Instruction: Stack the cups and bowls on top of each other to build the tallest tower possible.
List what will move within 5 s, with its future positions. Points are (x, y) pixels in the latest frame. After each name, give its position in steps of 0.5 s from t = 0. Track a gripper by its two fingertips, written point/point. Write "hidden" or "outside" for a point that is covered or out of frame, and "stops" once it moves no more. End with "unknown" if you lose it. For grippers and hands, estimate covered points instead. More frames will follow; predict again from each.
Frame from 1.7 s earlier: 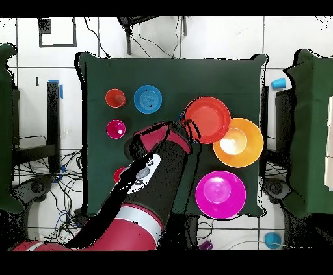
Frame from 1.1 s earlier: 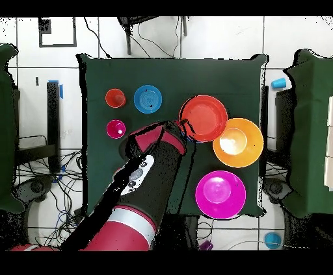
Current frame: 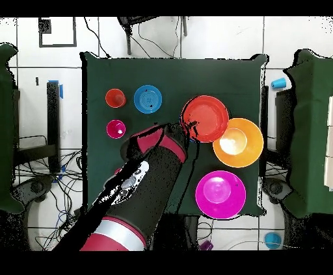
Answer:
gripper: (185, 123)/(194, 122) (184, 125)/(193, 124) (184, 127)/(193, 126) (183, 126)/(193, 125) (179, 122)/(188, 122) (175, 119)/(185, 119) (175, 120)/(185, 121) (173, 121)/(183, 121) (167, 119)/(177, 119) (160, 116)/(171, 116) (156, 114)/(167, 113)

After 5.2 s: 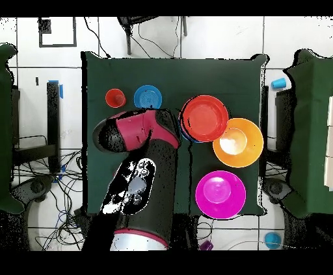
small blue bowl: (148, 99) (148, 99) (148, 99) (148, 99) (148, 99) (148, 99) (148, 99) (148, 99) (148, 99) (152, 99) (157, 103)
gripper: (153, 109)/(164, 109) (150, 98)/(161, 99) (144, 94)/(155, 95) (138, 94)/(149, 95) (145, 97)/(156, 98) (152, 102)/(162, 102) (153, 100)/(162, 100) (153, 99)/(162, 99) (159, 100)/(168, 101) (161, 104)/(170, 105) (161, 106)/(170, 106)

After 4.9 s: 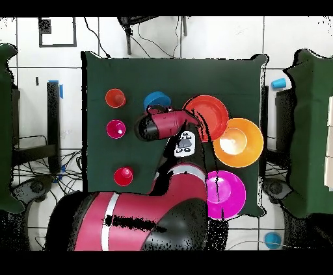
small blue bowl: (157, 103) (157, 103) (158, 102) (156, 103) (153, 102) (148, 98) (146, 95) (146, 94) (146, 94) (145, 94) (143, 92)
gripper: (161, 106)/(170, 106) (161, 105)/(170, 105) (161, 105)/(171, 105) (157, 105)/(166, 105) (155, 105)/(164, 105) (154, 105)/(163, 105) (152, 98)/(162, 98) (154, 94)/(164, 95) (153, 99)/(163, 99) (150, 102)/(159, 102) (153, 99)/(155, 99)

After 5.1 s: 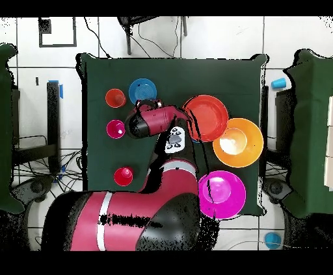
small blue bowl: (143, 92) (140, 90) (141, 96) (152, 97) (160, 95) (158, 93) (156, 97) (164, 103) (173, 108) (182, 112) (190, 116)
gripper: (154, 98)/(154, 98) (153, 93)/(153, 93) (155, 95)/(155, 95) (168, 97)/(168, 97) (178, 94)/(178, 94) (174, 90)/(174, 90) (174, 95)/(174, 95) (182, 101)/(182, 101) (191, 106)/(191, 106) (201, 110)/(201, 110) (209, 112)/(209, 112)

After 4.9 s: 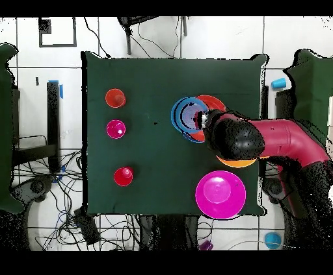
small blue bowl: (189, 115) (193, 119) (193, 122) (195, 123) (201, 124) (200, 126) (198, 127) (198, 127) (197, 127) (201, 117) (201, 114)
gripper: (207, 112)/(207, 112) (210, 116)/(210, 116) (209, 117)/(209, 117) (210, 118)/(210, 118) (216, 120)/(216, 120) (214, 124)/(214, 124) (212, 124)/(212, 124) (212, 124)/(212, 124) (212, 124)/(212, 124) (206, 125)/(216, 123) (204, 125)/(215, 122)

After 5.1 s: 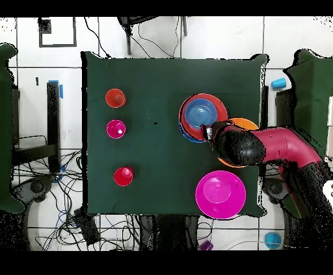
gripper: (204, 125)/(215, 122) (206, 124)/(217, 122) (212, 121)/(223, 119) (209, 118)/(220, 115) (192, 112)/(203, 108) (179, 109)/(190, 105) (162, 107)/(173, 102) (152, 103)/(162, 98) (144, 106)/(153, 102) (147, 109)/(157, 106) (157, 105)/(167, 102)

